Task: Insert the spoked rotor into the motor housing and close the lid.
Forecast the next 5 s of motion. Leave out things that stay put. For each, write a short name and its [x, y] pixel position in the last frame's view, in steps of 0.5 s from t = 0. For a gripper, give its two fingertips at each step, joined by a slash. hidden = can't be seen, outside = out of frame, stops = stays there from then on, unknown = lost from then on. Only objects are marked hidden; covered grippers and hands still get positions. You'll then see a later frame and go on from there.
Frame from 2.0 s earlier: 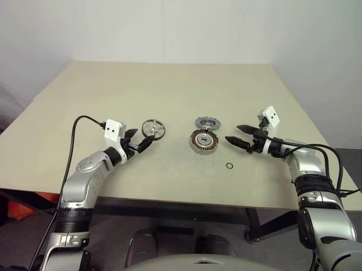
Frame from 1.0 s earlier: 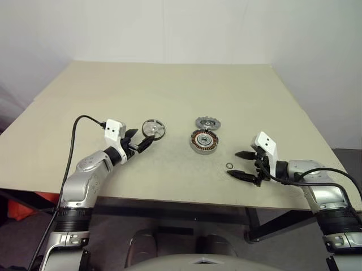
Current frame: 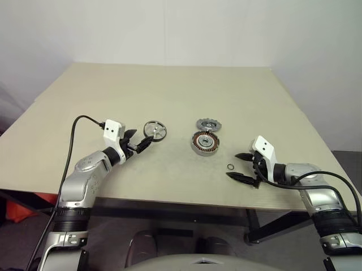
small ring washer: [230, 167] [231, 166] [232, 164] [228, 152] [213, 132] [205, 138] stops
right gripper: [235, 155]/[226, 173] [233, 158]/[228, 169] [232, 159]/[229, 165] [228, 148]/[225, 153] [214, 128]/[211, 133] [205, 135]/[202, 140] [204, 136]/[201, 141] [205, 137]/[202, 142] [205, 136]/[202, 142] [205, 135]/[201, 141] [204, 134]/[201, 140]

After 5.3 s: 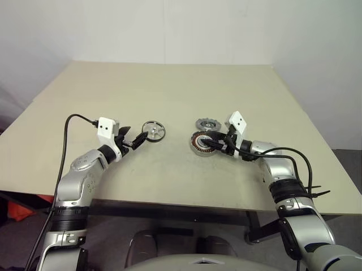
right gripper: [204, 133]/[201, 140] [202, 135]/[199, 140] [199, 137]/[197, 140] [201, 127]/[199, 130] [203, 127]/[201, 129] [203, 127]/[201, 129] [201, 128]/[199, 131] [197, 129]/[196, 131] [200, 134]/[198, 137] [199, 130]/[197, 132] [199, 129]/[197, 131]

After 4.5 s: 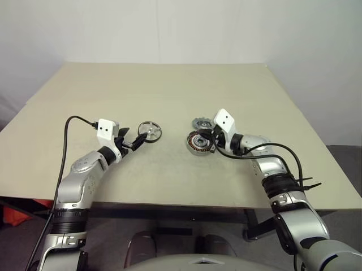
spoked metal rotor: [150, 132] [150, 132] [150, 132] [151, 132] [152, 131] [156, 129] [159, 128] [177, 121] [197, 123] [205, 128] [207, 134]
left gripper: [130, 128]/[147, 133] [125, 127]/[144, 130] [123, 132]/[140, 131] [136, 136]/[147, 131] [146, 136]/[153, 130] [149, 135]/[154, 131] [152, 135]/[154, 132] [169, 129]/[171, 126] [189, 130]/[191, 128] [197, 136]/[200, 133] [197, 141]/[200, 138]
right gripper: [199, 130]/[197, 132] [199, 129]/[197, 131] [200, 121]/[199, 123] [202, 115]/[200, 118] [202, 114]/[201, 117] [204, 113]/[202, 116] [205, 113]/[204, 115] [223, 102]/[221, 104] [241, 90]/[239, 92] [246, 88]/[243, 90] [246, 88]/[244, 90]

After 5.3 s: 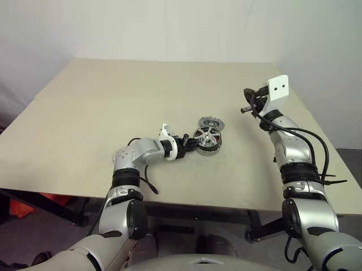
left gripper: [197, 144]/[200, 141] [198, 144]/[201, 140] [195, 142]/[198, 136] [190, 138]/[193, 131] [181, 132]/[184, 123] [161, 119]/[165, 114] [160, 118]/[163, 113] [158, 116]/[162, 112] [157, 116]/[159, 111] [155, 117]/[158, 112] [154, 118]/[157, 113]
right gripper: [246, 88]/[244, 90] [246, 89]/[243, 90] [243, 89]/[240, 91] [238, 91]/[236, 93] [230, 100]/[227, 102] [212, 134]/[210, 137] [211, 134]/[212, 141] [210, 134]/[213, 146] [213, 135]/[212, 152] [213, 139]/[213, 157] [212, 142]/[213, 161]

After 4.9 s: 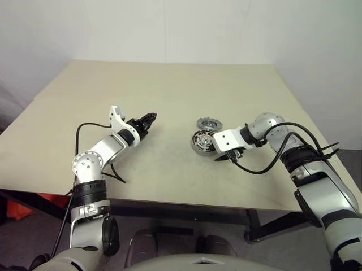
spoked metal rotor: [205, 141] [201, 137] [196, 133] [188, 139] [178, 144] [168, 145] [170, 145] [171, 145] stops
motor housing with copper coils: [205, 143] [201, 139] [196, 135] [188, 141] [178, 146] [169, 147] [170, 147] stops
round gray motor lid: [210, 124] [206, 122] [202, 120] [201, 128] [198, 144] [195, 157] [196, 158] [197, 158] stops
left gripper: [154, 118]/[157, 113] [154, 120]/[157, 115] [155, 122]/[158, 118] [150, 124]/[153, 119] [145, 125]/[148, 121] [143, 127]/[146, 122] [148, 128]/[151, 124] [152, 130]/[155, 125] [155, 131]/[158, 126] stops
right gripper: [214, 142]/[214, 160] [206, 139]/[206, 154] [198, 135]/[198, 145] [189, 138]/[185, 148] [175, 140]/[171, 148] [165, 138]/[163, 143] [178, 135]/[176, 137] [192, 133]/[189, 132] [204, 139]/[201, 136] [207, 148]/[204, 144] [210, 157]/[207, 153]

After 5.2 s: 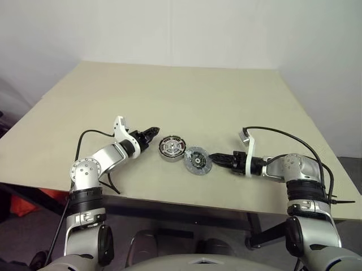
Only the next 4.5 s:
spoked metal rotor: [172, 147] [171, 147] [170, 147] [168, 146] [166, 143] stops
motor housing with copper coils: [172, 148] [171, 149] [170, 149] [168, 148] [166, 146] stops
round gray motor lid: [198, 161] [197, 161] [196, 162] [193, 161] [192, 154] [191, 153] stops
right gripper: [212, 160]/[208, 156] [210, 160]/[206, 156] [207, 161]/[204, 158] [203, 159]/[200, 158] [201, 153]/[199, 151] [200, 150]/[197, 148] [198, 148]/[195, 145] [209, 147]/[205, 144] [219, 154]/[214, 149] [210, 159]/[204, 153]

